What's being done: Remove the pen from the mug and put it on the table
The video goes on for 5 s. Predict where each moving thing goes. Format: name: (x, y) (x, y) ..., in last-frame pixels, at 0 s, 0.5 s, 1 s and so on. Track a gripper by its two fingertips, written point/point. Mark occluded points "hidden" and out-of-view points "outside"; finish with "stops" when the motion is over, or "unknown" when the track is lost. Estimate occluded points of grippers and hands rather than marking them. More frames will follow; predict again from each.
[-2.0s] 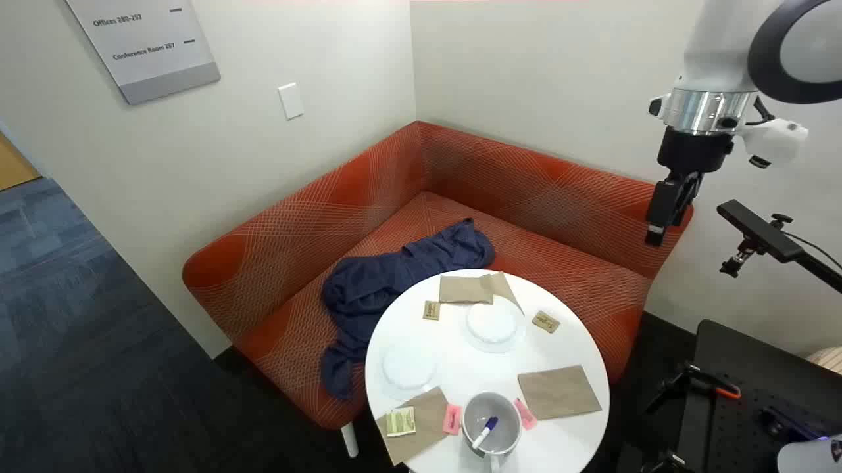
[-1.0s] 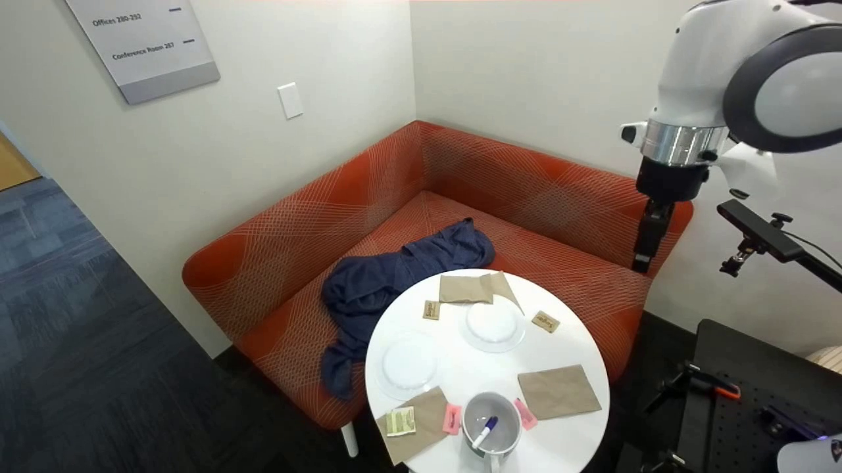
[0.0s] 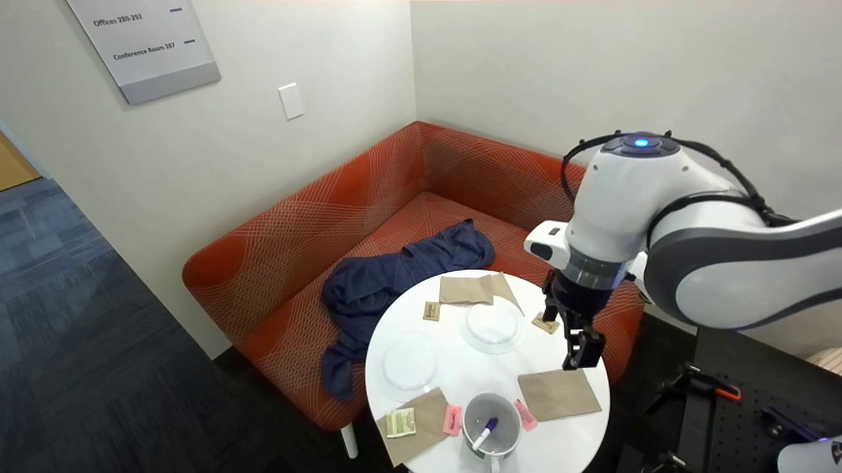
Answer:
gripper: (547, 319)/(567, 363) (529, 363)/(560, 408) (524, 373)/(557, 417) (522, 373)/(561, 413) (509, 382)/(553, 413) (488, 399)/(530, 430) (483, 403)/(516, 426) (480, 406)/(498, 419) (477, 415)/(495, 428) (475, 423)/(493, 435) (476, 434)/(482, 437)

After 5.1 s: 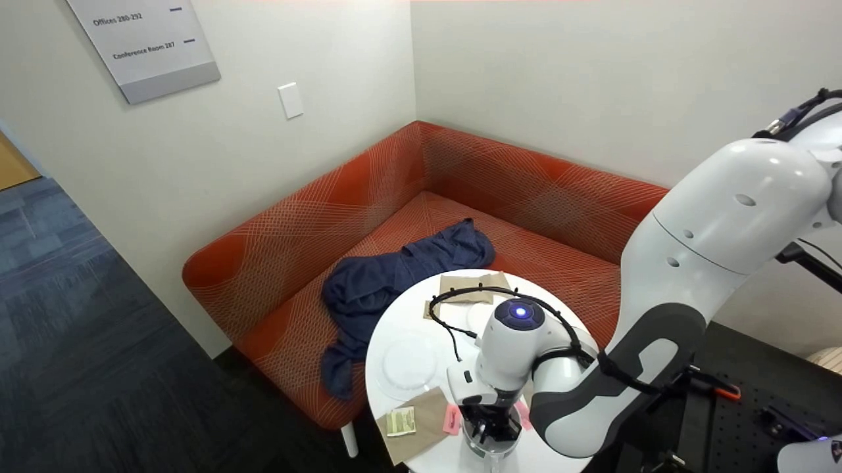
white pen with blue cap: (483, 432) (479, 420) (486, 393) (490, 350) (492, 309) (494, 312) (484, 341) (479, 350) (482, 351) (484, 356) (485, 361)
gripper: (476, 433)/(481, 436) (471, 419)/(476, 423) (481, 413)/(487, 418) (478, 350)/(481, 356) (483, 306)/(483, 312) (486, 306)/(484, 311) (475, 341)/(473, 345) (472, 342)/(469, 346) (475, 343)/(473, 347) (478, 347)/(476, 351) (482, 346)/(473, 360)

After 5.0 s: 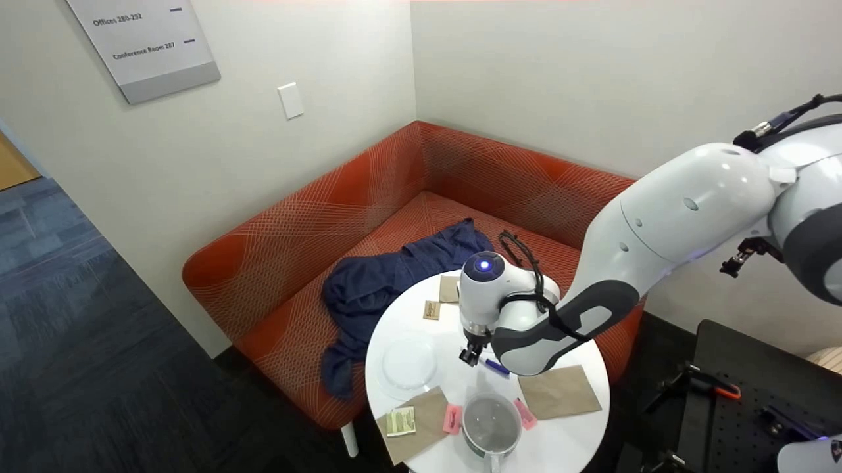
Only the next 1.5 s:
gripper: (482, 346)/(473, 360) (481, 333)/(464, 362) (494, 324)/(479, 358) (524, 310)/(508, 349)

